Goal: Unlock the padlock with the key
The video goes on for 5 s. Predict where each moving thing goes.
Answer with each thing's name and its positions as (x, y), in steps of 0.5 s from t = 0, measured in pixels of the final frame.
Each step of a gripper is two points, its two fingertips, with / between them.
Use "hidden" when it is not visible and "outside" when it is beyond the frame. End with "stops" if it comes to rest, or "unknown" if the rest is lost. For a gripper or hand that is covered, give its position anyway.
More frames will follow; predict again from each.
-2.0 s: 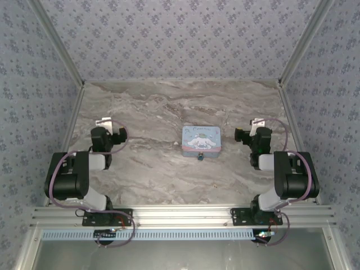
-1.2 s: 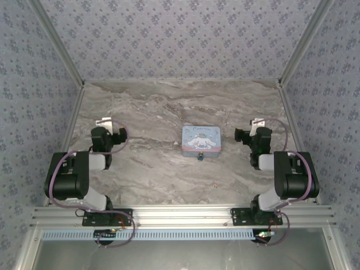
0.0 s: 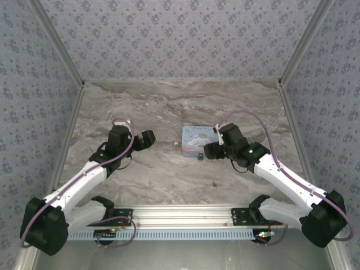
small metal key: (215, 185) (215, 185) hidden hidden hidden hidden hidden (188, 116) (186, 117) stops
robot's left gripper: (135, 139)/(151, 134) (135, 137)/(151, 132) (135, 137)/(151, 131) (135, 137)/(151, 131) (135, 136)/(151, 130) (138, 129)/(154, 124) (157, 115)/(167, 109) (173, 112)/(181, 108) (178, 111)/(184, 109) (181, 112)/(184, 111) (182, 112)/(182, 112)
robot's right gripper: (208, 148)/(223, 144) (211, 180)/(223, 178) (212, 186)/(220, 184) (214, 186)/(219, 185) (217, 185)/(217, 185) (209, 168)/(210, 168) (201, 131)/(201, 131) (189, 117)/(190, 117) (187, 118)/(188, 118) stops

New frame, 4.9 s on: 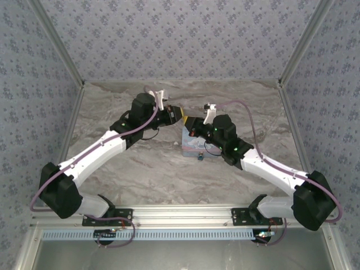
blue cartoon tin box: (201, 142) (201, 142) (201, 142) (201, 142) (201, 142) (201, 142) (201, 142) (201, 142) (201, 142) (201, 137) (201, 134)
small blue padlock: (200, 157) (200, 157) (200, 157) (200, 157) (200, 157) (200, 157) (200, 157) (200, 157) hidden hidden (193, 147)
small metal key: (183, 116) (182, 114) (182, 113) (182, 114) (182, 113) (185, 112) (213, 121) (233, 133) (233, 134) (224, 134) (216, 133)
robot's left gripper: (181, 112)/(183, 112) (181, 110)/(181, 110) (183, 106)/(183, 106) (184, 106)/(184, 106) (184, 106)/(184, 106) (180, 105)/(185, 107) (171, 119)/(183, 120) (185, 152)/(198, 153) (189, 157)/(201, 157) (183, 143)/(195, 142) (183, 147)/(194, 146)
robot's right gripper: (185, 118)/(185, 118) (188, 114)/(193, 114) (189, 116)/(193, 112) (184, 115)/(185, 113) (184, 114)/(184, 113) (186, 113)/(186, 113) (213, 124)/(213, 124) (234, 135)/(234, 135) (234, 137)/(235, 137) (229, 138)/(229, 138) (215, 136)/(216, 136)

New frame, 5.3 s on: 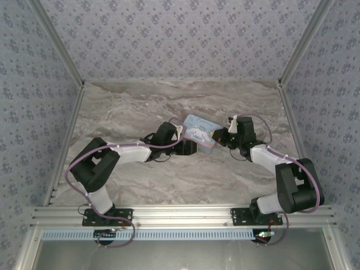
small metal key: (211, 132) (211, 132) (211, 132) (211, 132) (211, 132) (211, 132) (210, 132) (211, 140) (211, 147) (211, 155) (209, 153)
robot's left gripper: (186, 148)/(197, 148) (188, 149)/(198, 149) (190, 147)/(199, 147) (193, 147)/(200, 147) (194, 147)/(200, 147) (195, 146)/(199, 146) (196, 147)/(199, 146) (198, 150)/(201, 149) (199, 149)/(201, 148) stops
robot's right gripper: (212, 135)/(212, 135) (213, 136)/(213, 136) (212, 136)/(212, 136) (212, 136)/(212, 136) (212, 136)/(212, 136) (212, 136)/(212, 136) (211, 136)/(211, 136) (217, 146)/(217, 146) (213, 160)/(213, 159) (211, 157)/(211, 157) (210, 155)/(210, 155)

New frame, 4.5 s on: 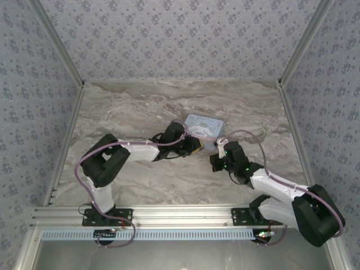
small metal key: (211, 155) (209, 153) (207, 151) (206, 150) (206, 149) (205, 149) (206, 148) (205, 148) (204, 146) stops
robot's right gripper: (211, 157)/(211, 157) (210, 155)/(210, 155) (208, 153)/(209, 153) (207, 152)/(207, 152) (207, 151)/(207, 151) (207, 150)/(207, 150) (207, 150)/(208, 150) (207, 151)/(207, 151) (205, 148)/(205, 148) (203, 146)/(204, 146) (202, 146)/(203, 146)

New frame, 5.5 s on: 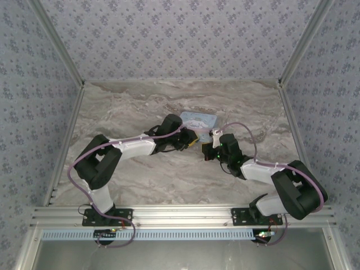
blue cartoon tin box: (197, 127) (198, 127) (197, 127) (197, 127) (200, 128) (201, 129) (201, 129) (201, 129) (203, 129) (205, 129) (206, 128)
small blue padlock: (197, 140) (198, 140) (198, 139) (198, 140) (199, 144) (199, 146) (199, 146) (200, 146) (201, 146) (203, 145) (204, 145)
small metal key: (201, 142) (202, 142) (200, 141) (199, 142) (201, 146) (201, 150) (201, 150) (202, 149) stops
robot's left gripper: (196, 141)/(197, 139) (196, 141)/(197, 140) (196, 141)/(198, 139) (195, 142)/(197, 141) (197, 145)/(201, 141) (186, 150)/(193, 143) (190, 148)/(195, 142) (195, 149)/(200, 144) (197, 149)/(200, 145) (199, 149)/(202, 144) (201, 147)/(202, 145)
robot's right gripper: (202, 145)/(202, 145) (202, 144)/(202, 144) (201, 143)/(201, 143) (200, 145)/(200, 145) (202, 150)/(202, 150) stops

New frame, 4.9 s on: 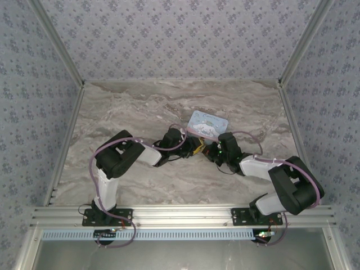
small blue padlock: (204, 145) (204, 145) (196, 142) (193, 142) (193, 142) (193, 142) (193, 142) (193, 142) hidden hidden (193, 142)
small metal key: (204, 148) (205, 147) (197, 146) (194, 147) (194, 147) hidden hidden hidden hidden hidden hidden
robot's left gripper: (201, 147)/(203, 144) (202, 146)/(203, 145) (194, 144)/(194, 143) stops
robot's right gripper: (202, 151)/(203, 151) (204, 149)/(210, 153) (201, 148)/(219, 144) (198, 162)/(208, 148) (199, 156)/(207, 144) (196, 151)/(202, 143) (195, 149)/(199, 143) (195, 146)/(196, 144) (197, 144)/(198, 144) (199, 144)/(201, 142) (197, 150)/(201, 143)

